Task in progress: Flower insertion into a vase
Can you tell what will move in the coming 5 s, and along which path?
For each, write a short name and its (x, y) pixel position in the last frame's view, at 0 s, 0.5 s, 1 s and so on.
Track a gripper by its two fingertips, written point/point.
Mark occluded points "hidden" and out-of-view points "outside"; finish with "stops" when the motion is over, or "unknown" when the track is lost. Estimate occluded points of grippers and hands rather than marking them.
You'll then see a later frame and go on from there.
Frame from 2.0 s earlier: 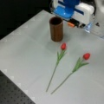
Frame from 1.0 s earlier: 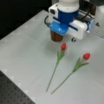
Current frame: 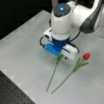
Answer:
red tulip with narrow leaves: (57, 65) (57, 65) (57, 65) (57, 65) (57, 65) (57, 65) (57, 65) (57, 65) (57, 65) (56, 64) (56, 61)
gripper: (55, 51)/(66, 58) (53, 54)/(64, 61) (52, 57)/(63, 64) (52, 61)/(63, 68) (52, 63)/(62, 70) (51, 65)/(62, 72) (52, 67)/(61, 72) (56, 69)/(56, 70) (55, 69)/(56, 69) (55, 67)/(55, 68) (54, 61)/(55, 61)

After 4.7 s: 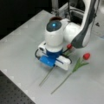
red tulip with narrow leaves: (56, 64) (56, 59) (56, 53) (57, 46) (59, 30) (61, 7) hidden hidden hidden hidden hidden
gripper: (54, 66)/(55, 66) (54, 60)/(54, 60) (53, 58)/(53, 59) (54, 50)/(55, 50) (56, 33)/(57, 33) (60, 9)/(61, 10) (58, 1)/(59, 1) outside outside outside outside

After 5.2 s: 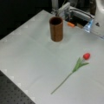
red tulip with narrow leaves: hidden hidden hidden (63, 1) (61, 7) (61, 10) (62, 13) (62, 15) stops
gripper: outside outside outside outside (61, 7)/(61, 7) (59, 16)/(60, 17) (59, 19)/(59, 20) (52, 17)/(60, 21) (49, 17)/(59, 22) (47, 17)/(59, 22) (49, 16)/(61, 21)

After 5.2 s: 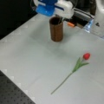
gripper: (49, 15)/(62, 20) (54, 18)/(67, 23) (58, 22)/(73, 28) (63, 30)/(77, 36) (67, 41)/(81, 47) (69, 49)/(82, 55) (71, 55)/(83, 61) (70, 57)/(82, 65) (69, 60)/(81, 68) (69, 64)/(80, 72) (68, 66)/(80, 73)

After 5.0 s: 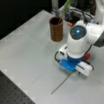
red tulip with spread leaves: (72, 72) (72, 72) (72, 72) (72, 72) (72, 73) (72, 70) (74, 59) (74, 41) (74, 23) (69, 12) (62, 5)
gripper: (68, 66)/(80, 73) (68, 67)/(79, 74) (68, 67)/(79, 75) (72, 70)/(77, 74) (74, 72)/(74, 72) (73, 69)/(74, 70) (74, 59)/(75, 60) (75, 41)/(76, 41) (73, 24)/(74, 25) (69, 14)/(70, 14) (61, 6)/(62, 6)

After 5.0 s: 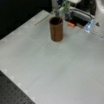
red tulip with spread leaves: (62, 5) (60, 1) hidden hidden hidden hidden hidden hidden hidden hidden hidden
gripper: (61, 6)/(62, 6) (61, 0)/(62, 1) outside outside outside outside outside outside stops

